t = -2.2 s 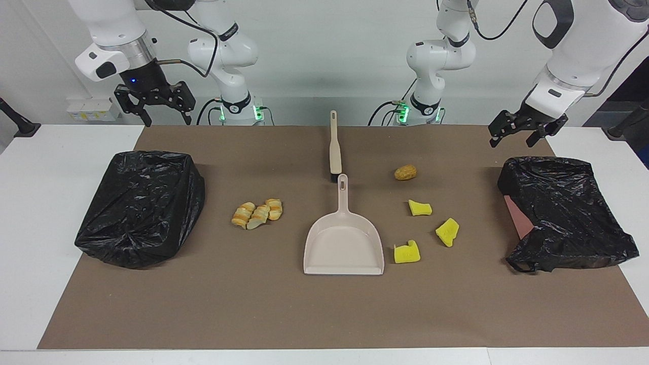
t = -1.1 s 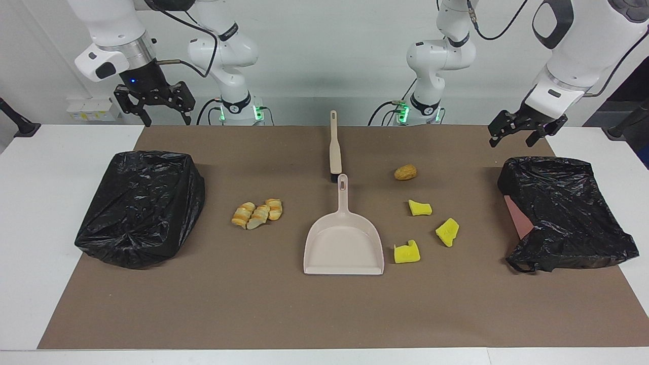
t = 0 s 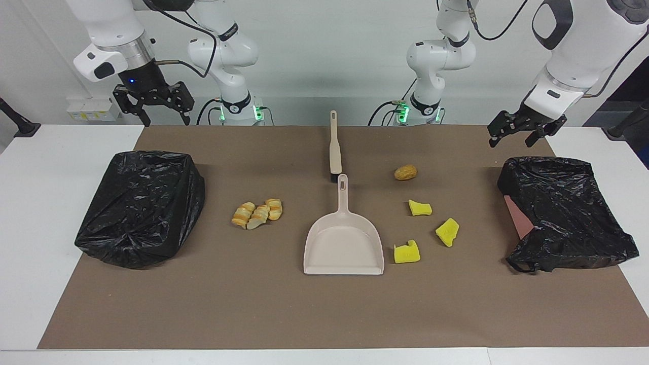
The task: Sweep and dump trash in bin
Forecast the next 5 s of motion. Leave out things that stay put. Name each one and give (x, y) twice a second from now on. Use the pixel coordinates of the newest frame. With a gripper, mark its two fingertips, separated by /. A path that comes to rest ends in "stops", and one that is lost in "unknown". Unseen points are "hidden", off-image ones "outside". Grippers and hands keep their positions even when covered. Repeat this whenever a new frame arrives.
robot's left gripper: (494, 145)/(528, 144) (493, 144)/(526, 144) (492, 144)/(526, 143) (469, 145)/(501, 147) (438, 148)/(470, 151) (429, 147)/(461, 150) (421, 148)/(452, 150) (406, 147)/(436, 150) (381, 143)/(410, 146) (361, 141)/(389, 144) (332, 140)/(358, 143)

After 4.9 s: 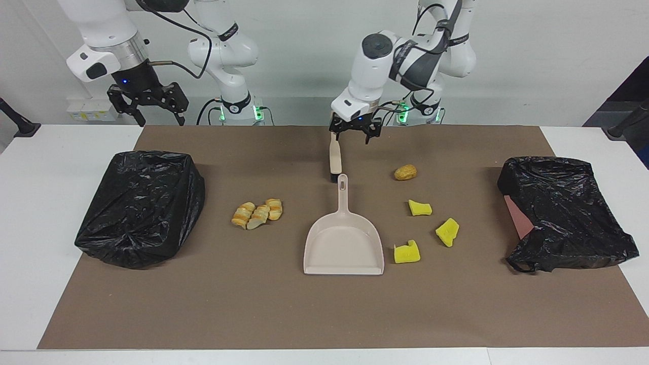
beige hand brush: (335, 149) (335, 149) (335, 149) (335, 149) (337, 148) (351, 148) (382, 150) (423, 152) (425, 152) (415, 163) (416, 181)
brown potato: (406, 172) (406, 172) (406, 172) (406, 172) (406, 172) (406, 172) (406, 172) (406, 172) (406, 172) (403, 178) (398, 185)
robot's left gripper: (337, 140)/(363, 143) (321, 138)/(345, 140) (324, 137)/(339, 137) (326, 135)/(339, 135) (329, 134)/(335, 135) (340, 129)/(346, 129) (370, 134)/(377, 133) (411, 138)/(416, 135) (411, 135)/(415, 131) (395, 153)/(399, 149) (397, 169)/(401, 166)
robot's right gripper: (144, 125)/(181, 124) (144, 125)/(181, 124) (144, 125)/(181, 124) (144, 125)/(181, 124) (144, 124)/(181, 124) (147, 123)/(184, 122) (188, 138)/(224, 136) (275, 179)/(306, 179) (323, 189)/(351, 191) (327, 198)/(355, 200) (332, 200)/(349, 201)

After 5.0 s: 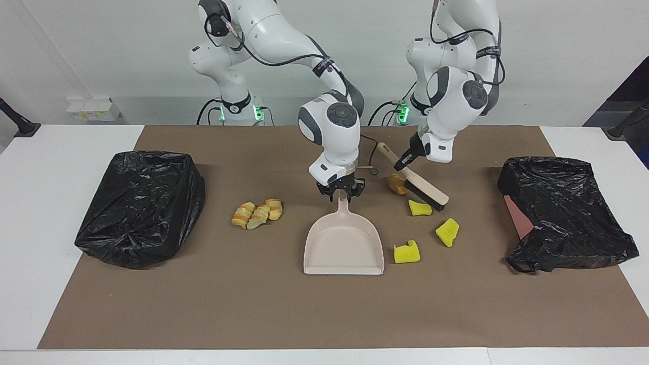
beige hand brush: (416, 180) (449, 187) (466, 201) (451, 203) (420, 198) (384, 187) (363, 175) (389, 171) (403, 165) (396, 162) (369, 169)
pale pink dustpan: (344, 236) (349, 239) (333, 208) (331, 191) (336, 191) (339, 192) (339, 192) (339, 192) (338, 191) (336, 190) (331, 189)
brown potato: (398, 185) (398, 184) (398, 184) (398, 184) (395, 182) (385, 175) (382, 175) (382, 175) (381, 175) (378, 177) (359, 184)
yellow sponge piece: (420, 208) (420, 208) (420, 208) (417, 207) (403, 202) (373, 192) (367, 188) (387, 183) (401, 175) (402, 167) (380, 169)
yellow sponge piece: (447, 232) (447, 232) (447, 232) (436, 231) (403, 225) (362, 210) (334, 202) stops
robot's left gripper: (397, 169)/(401, 165) (428, 172)/(433, 169) (454, 182)/(460, 181) (448, 185)/(455, 186) (422, 179)/(429, 180) (385, 167)/(392, 170) (362, 153)/(368, 156) (393, 150)/(399, 152) (396, 140)/(402, 139) (383, 146)/(389, 144) (354, 150)/(360, 150)
robot's right gripper: (332, 200)/(349, 201) (331, 203)/(341, 201) (294, 178)/(302, 172) (295, 174)/(299, 166) (301, 175)/(305, 168) (303, 176)/(307, 169) (303, 176)/(307, 169) (303, 176)/(307, 169) (303, 176)/(307, 169) (299, 178)/(302, 171) (296, 180)/(299, 172)

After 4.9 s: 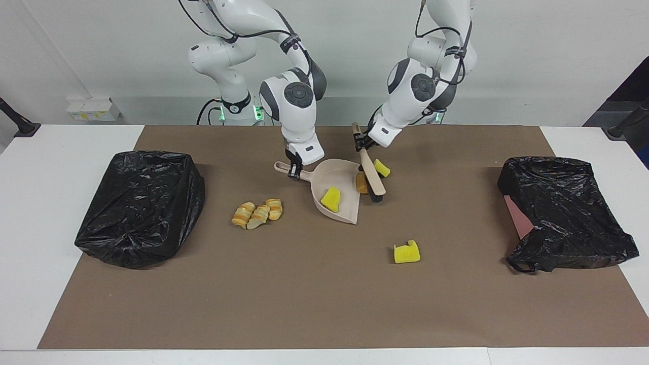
beige hand brush: (370, 168) (363, 173) (403, 205) (433, 240) (435, 250) (414, 230) (389, 206) (368, 181) (385, 170) (397, 161) (374, 157)
brown potato: (362, 182) (342, 195) (342, 194) (343, 194) (342, 196) (343, 195) (343, 195) (333, 186) (328, 183) (324, 180) (321, 177)
yellow sponge piece: (381, 168) (375, 170) (375, 170) (375, 170) (376, 170) (377, 170) (377, 170) (377, 170) (377, 170) (377, 170) (364, 171)
yellow sponge piece: (331, 200) (329, 201) (328, 201) (328, 200) (327, 201) (327, 200) (328, 200) (323, 195) (322, 194) stops
yellow sponge piece: (407, 252) (407, 252) (407, 252) (407, 252) (403, 250) (389, 241) (367, 218) (345, 193) (344, 189) (342, 184) (339, 180)
robot's left gripper: (358, 150)/(364, 150) (351, 154)/(357, 154) (390, 182)/(397, 182) (421, 215)/(429, 215) (432, 227)/(441, 228) (425, 205)/(433, 208) (403, 183)/(410, 186) (378, 158)/(384, 161) (382, 146)/(388, 147) (386, 143)/(393, 141) (362, 143)/(367, 142)

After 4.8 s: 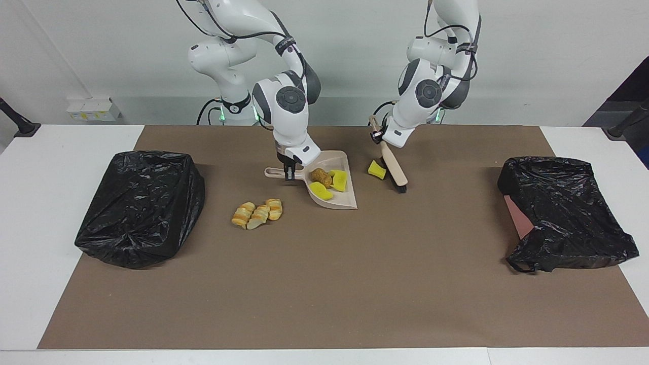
beige hand brush: (390, 158) (352, 156) (343, 160) (352, 166) (368, 167) (363, 160) (356, 158) (353, 160) stops
pale pink dustpan: (323, 178) (323, 178) (323, 179) (323, 180) (309, 183) (267, 185) (194, 185) (127, 175) (104, 165) (97, 159) (85, 151)
brown potato: (321, 177) (320, 177) (318, 178) (317, 179) (304, 180) (262, 179) (187, 177) (123, 166) (128, 164) (166, 176) (165, 177)
yellow sponge piece: (377, 170) (347, 172) (339, 172) (336, 173) (326, 175) (288, 178) (217, 179) (151, 172) (141, 160) (163, 189) (163, 190)
yellow sponge piece: (320, 191) (320, 191) (320, 191) (320, 192) (305, 194) (257, 196) (176, 195) (107, 183) (111, 179) (131, 179) (136, 183)
yellow sponge piece: (339, 180) (339, 180) (335, 184) (334, 186) (322, 187) (279, 190) (201, 190) (135, 181) (138, 177) (145, 163) (133, 165)
robot's left gripper: (376, 143)/(382, 141) (340, 142)/(346, 142) (326, 142)/(331, 142) (329, 148)/(335, 147) (360, 151)/(366, 150) (350, 140)/(356, 140) (345, 143)/(351, 142) (344, 145)/(350, 145) (341, 146)/(358, 145) (362, 157)/(386, 155) (396, 158)/(424, 157)
robot's right gripper: (289, 181)/(289, 173) (289, 181)/(289, 173) (288, 181)/(288, 173) (288, 181)/(288, 173) (276, 183)/(277, 175) (229, 172)/(233, 164) (145, 166)/(153, 158) (72, 149)/(81, 142) (49, 147)/(55, 138) (49, 149)/(50, 139) (36, 139)/(37, 128)

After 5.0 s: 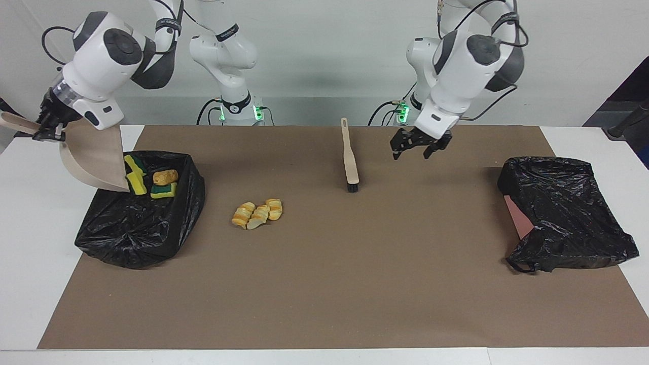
pale pink dustpan: (85, 151) (101, 135) (182, 157) (257, 185) (311, 218) (344, 240) (358, 250) stops
yellow sponge piece: (136, 182) (134, 188) (126, 195) (121, 200) stops
robot's left gripper: (396, 158)/(424, 157) (446, 152)/(477, 153) (472, 142)/(505, 143) (483, 136)/(519, 136) stops
robot's right gripper: (36, 139)/(37, 128) (56, 119)/(57, 108) (150, 124)/(156, 116) (232, 150)/(241, 146) (292, 176)/(302, 175) (337, 201)/(347, 200) (346, 214)/(355, 214) (347, 210)/(366, 209) (336, 166)/(364, 163) (331, 138)/(356, 134) (330, 140)/(353, 136)

